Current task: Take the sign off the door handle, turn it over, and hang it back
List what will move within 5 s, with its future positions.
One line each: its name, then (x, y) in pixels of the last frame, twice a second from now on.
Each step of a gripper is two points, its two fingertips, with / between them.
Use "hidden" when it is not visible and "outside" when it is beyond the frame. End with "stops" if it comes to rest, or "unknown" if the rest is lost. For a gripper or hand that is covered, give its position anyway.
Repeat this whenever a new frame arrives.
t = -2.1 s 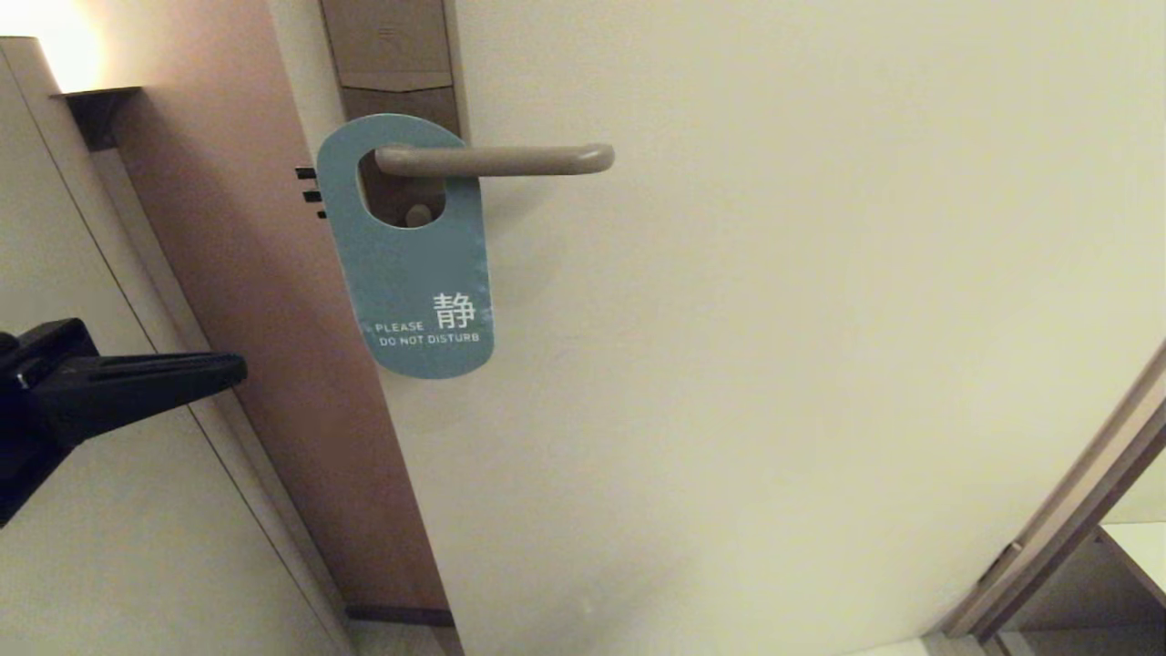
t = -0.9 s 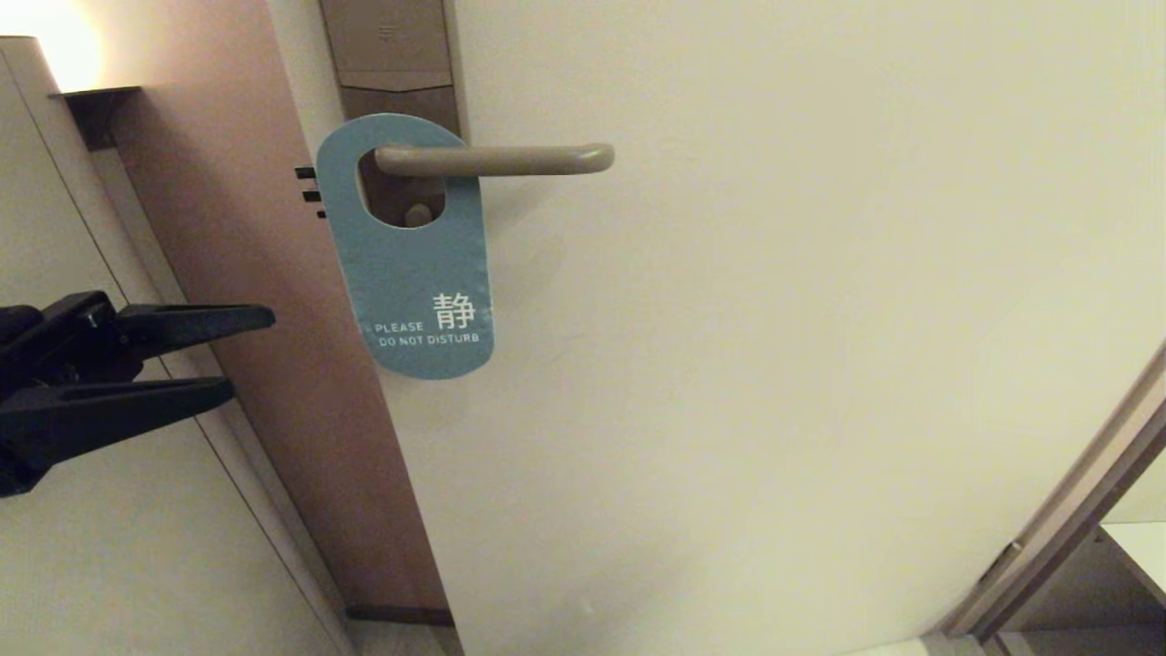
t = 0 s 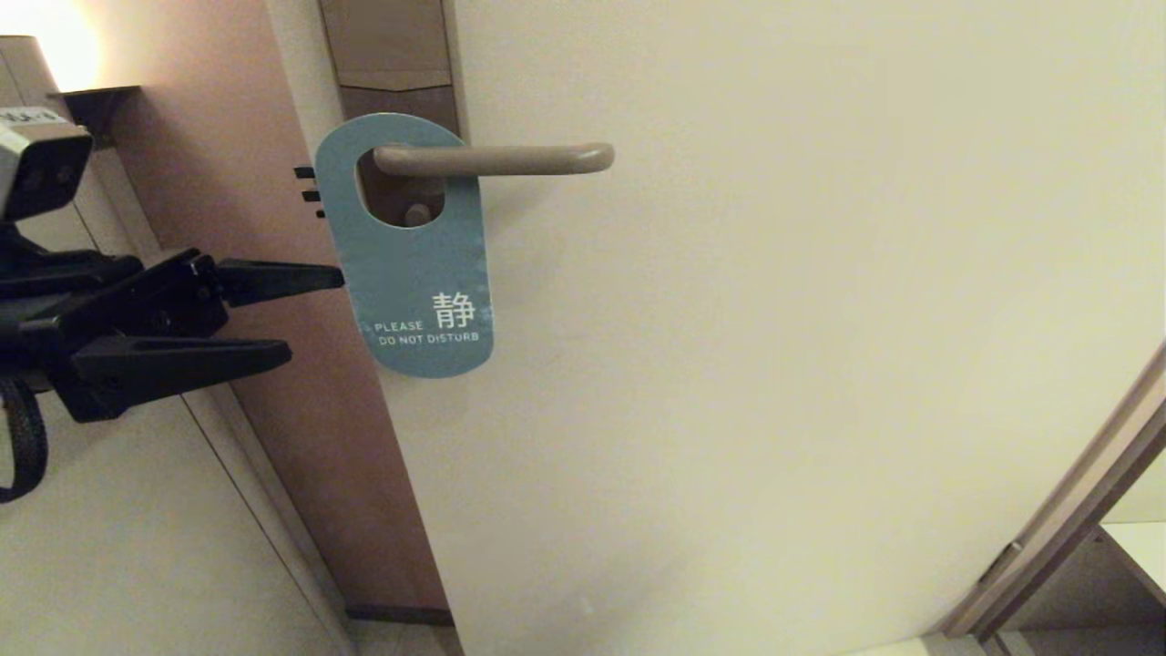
robot's left gripper: (340, 278)/(286, 344) (364, 262)/(318, 319) (388, 264)/(339, 324) (406, 264)/(355, 328) (435, 264)/(393, 333) (447, 265)/(407, 337) (443, 272)/(424, 311) (436, 284)/(435, 286) (450, 273)/(449, 275) (471, 261)/(472, 263) (460, 276)/(461, 278)

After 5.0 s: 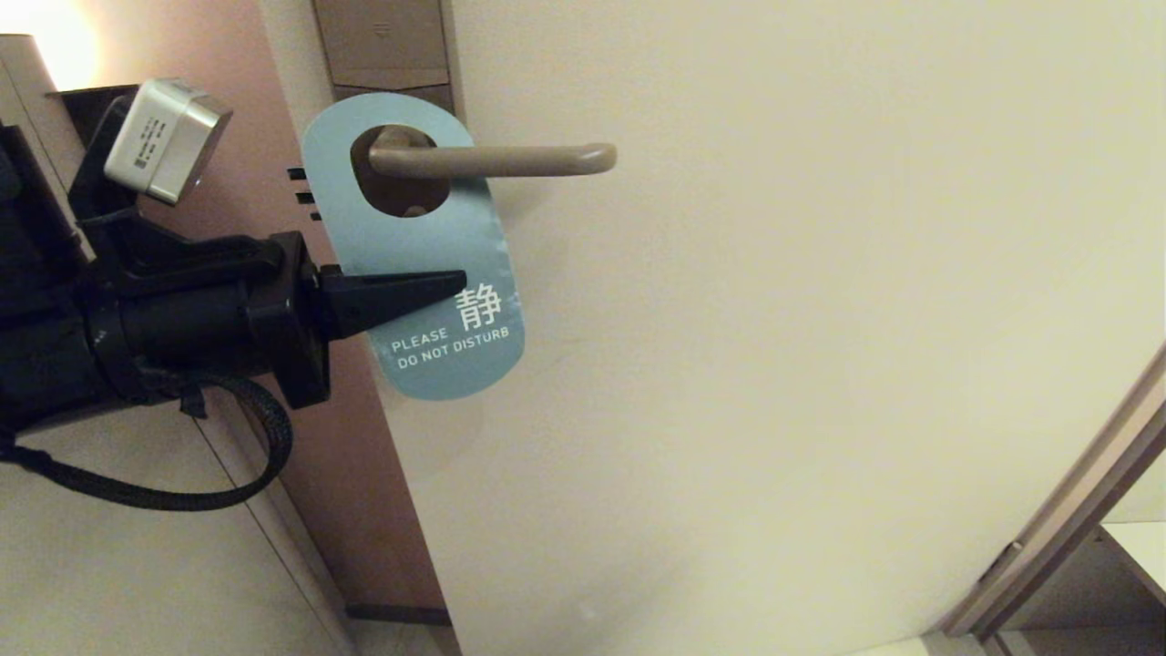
blue do-not-disturb sign: (415, 248) (402, 246) (425, 257) (434, 250) (449, 251) (464, 254) (480, 256) (498, 249) (517, 244) (526, 231) (539, 211)
robot's left gripper: (460, 276)/(461, 278) (446, 268)/(447, 270) (469, 286)/(471, 288) (472, 283)/(474, 285) (494, 280)/(497, 282) (509, 286)/(512, 288) (526, 287)/(529, 289) (535, 279)/(538, 281) (544, 283)/(547, 285) (541, 260)/(544, 261) (551, 244)/(554, 246)

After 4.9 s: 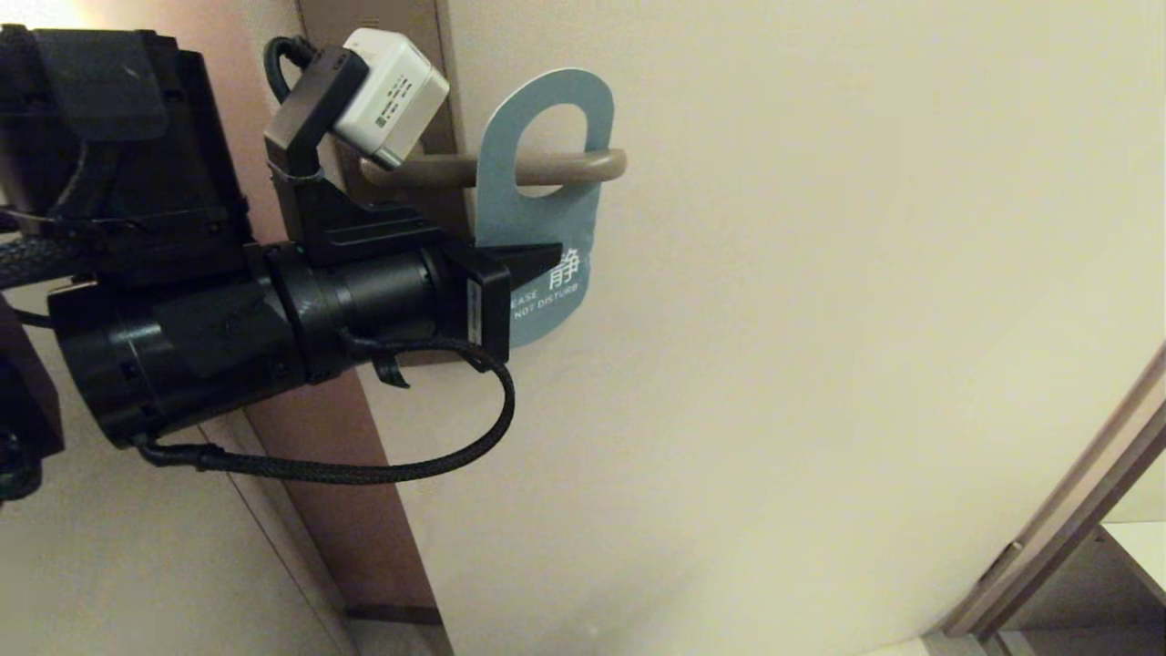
blue do-not-disturb sign: (537, 211) (545, 213) (555, 222) (568, 236) (575, 238) (597, 238) (650, 245) (690, 249) (668, 290) (613, 362) (562, 412)
robot's left gripper: (549, 245)/(552, 246) (570, 253)/(574, 254) (571, 260)/(574, 262) (583, 275)/(587, 277) (580, 279)/(583, 281) (599, 269)/(602, 271) (635, 275)/(638, 277) (680, 289)/(684, 291) (680, 328)/(684, 330) (651, 448)/(654, 452) (591, 458)/(593, 462)

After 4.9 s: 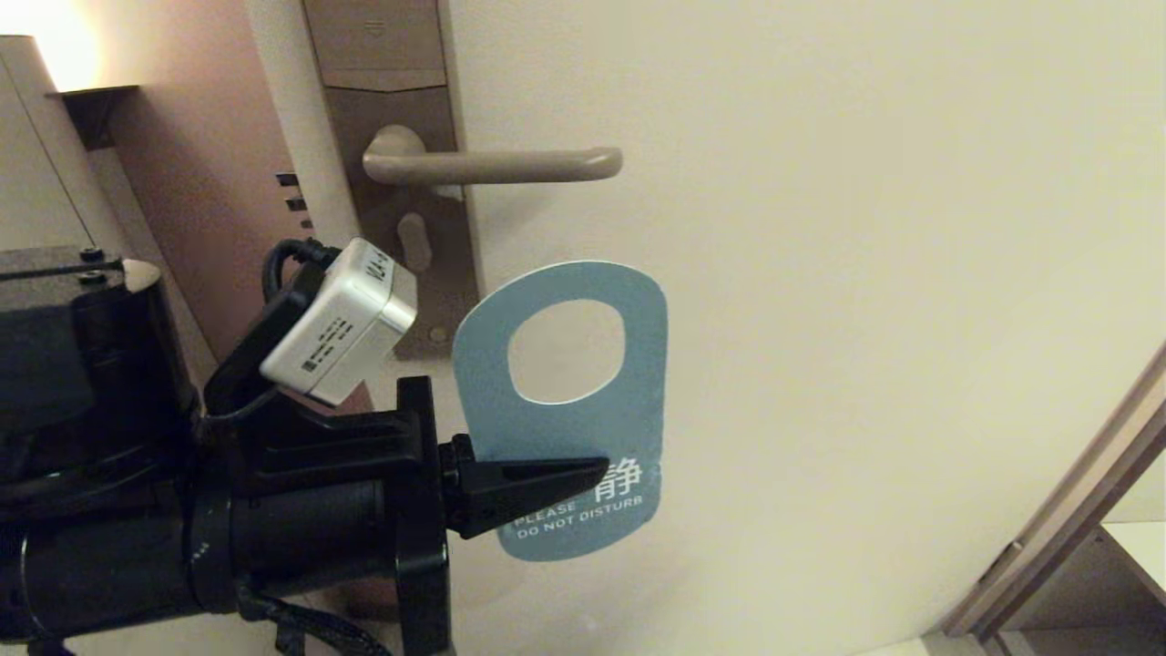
blue do-not-disturb sign: (563, 412) (560, 410) (556, 408) (578, 400) (637, 389) (678, 384) (718, 375) (747, 380) (757, 392) (762, 390) (769, 386)
robot's left gripper: (600, 458)/(602, 462) (556, 468)/(558, 471) (569, 476)/(571, 480) (604, 432)/(605, 436) (670, 449)/(671, 453) (700, 439)/(702, 443) (738, 430)/(741, 434) (760, 436)/(763, 440) (771, 448)/(774, 452) (775, 444)/(778, 448) (781, 437)/(784, 441)
robot's right gripper: outside outside outside outside (1033, 650)/(1032, 647) outside/(956, 575) (931, 654)/(889, 503) outside/(839, 483) outside/(801, 486) outside/(763, 465) outside/(719, 462)

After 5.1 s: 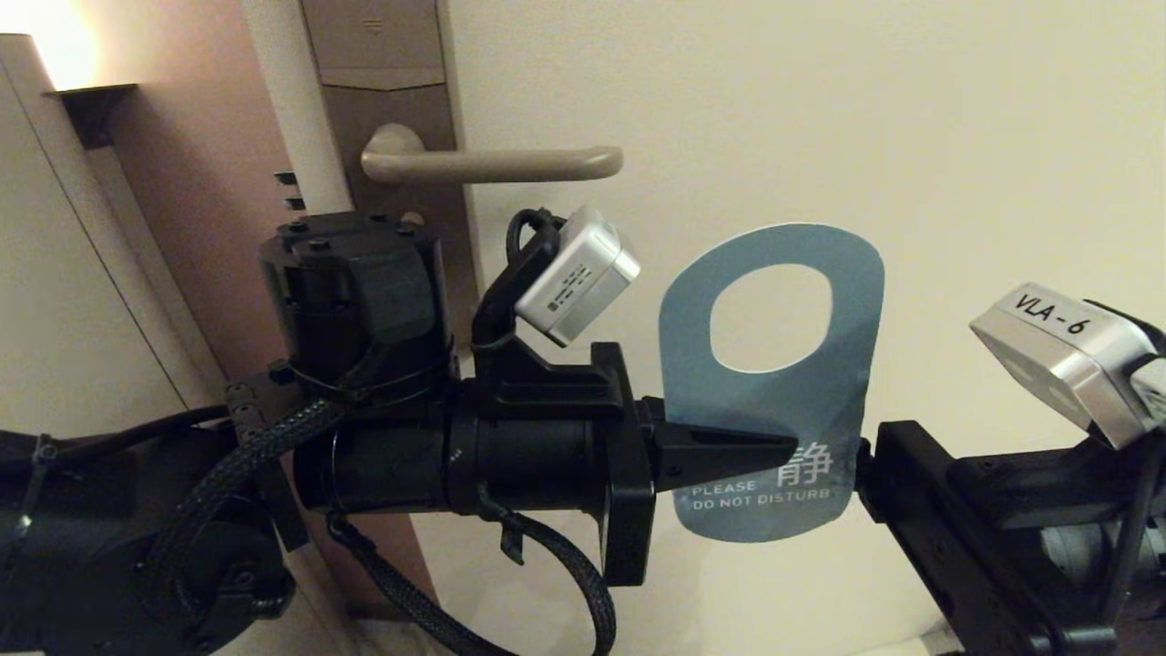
blue do-not-disturb sign: (771, 384) (776, 388) (794, 406) (788, 420) (782, 434) (783, 430) (788, 413) (777, 415) (774, 415) (776, 432) (779, 441)
robot's left gripper: (781, 436)/(784, 440) (789, 442)/(792, 446) (812, 455)/(815, 459) (791, 484)/(794, 489) (787, 480)/(790, 485) (786, 477)/(789, 481) (794, 455)/(797, 459) (783, 469)/(786, 473) (782, 465)/(785, 470) (782, 465)/(784, 470) (776, 472)/(783, 482)
robot's right gripper: outside/(716, 462) outside/(698, 469) outside/(694, 474) outside/(698, 490) outside/(690, 470) (722, 648)/(691, 458) (725, 654)/(694, 463) (724, 652)/(693, 460) (715, 603)/(696, 485) (707, 551)/(706, 545) (709, 557)/(708, 551)

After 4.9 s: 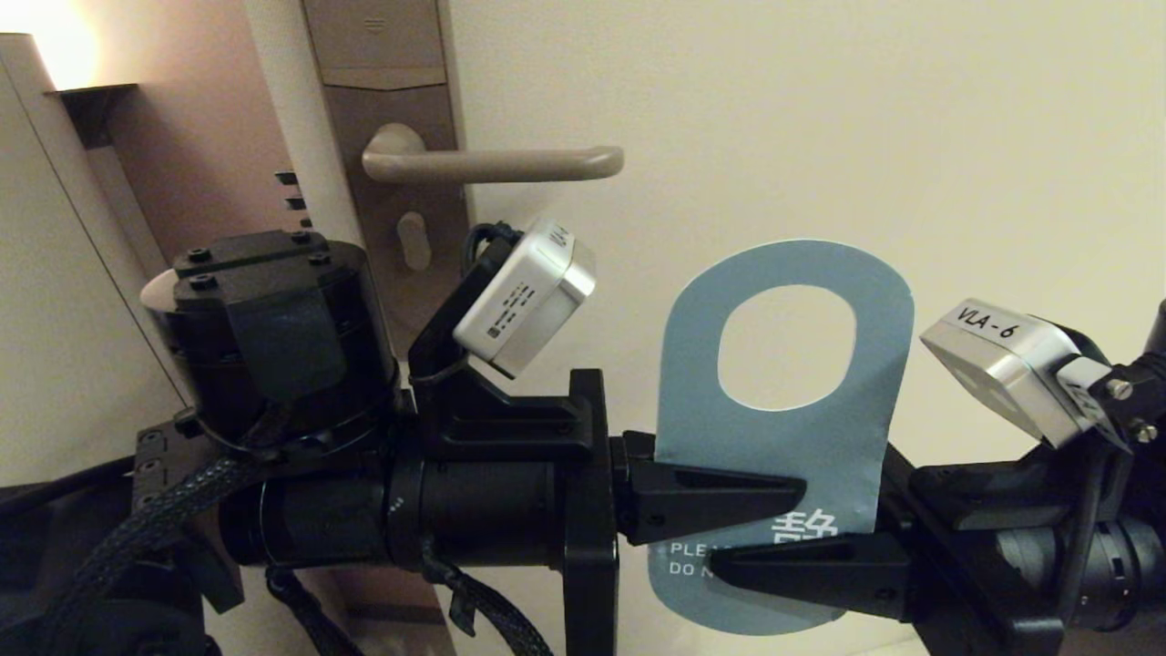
blue do-not-disturb sign: (778, 437) (781, 449) (793, 451) (804, 451) (816, 452) (814, 434) (813, 415) (815, 414) (817, 412) (815, 417) (808, 421)
robot's left gripper: (780, 471)/(783, 475) (751, 440)/(805, 526) (682, 423)/(751, 546) (628, 418)/(691, 556) (617, 484)/(627, 514) (523, 517)/(524, 521) (386, 525)/(387, 528) (268, 527)/(268, 529) (205, 577)/(207, 579) outside outside
robot's right gripper: (708, 555)/(707, 549) (717, 565)/(716, 559) (730, 573)/(729, 567) (746, 535)/(745, 530) (754, 541)/(753, 536) (751, 518)/(751, 513) (750, 486)/(751, 482) (753, 490)/(754, 487) (758, 476)/(759, 472) (759, 483)/(760, 480) (753, 484)/(754, 481)

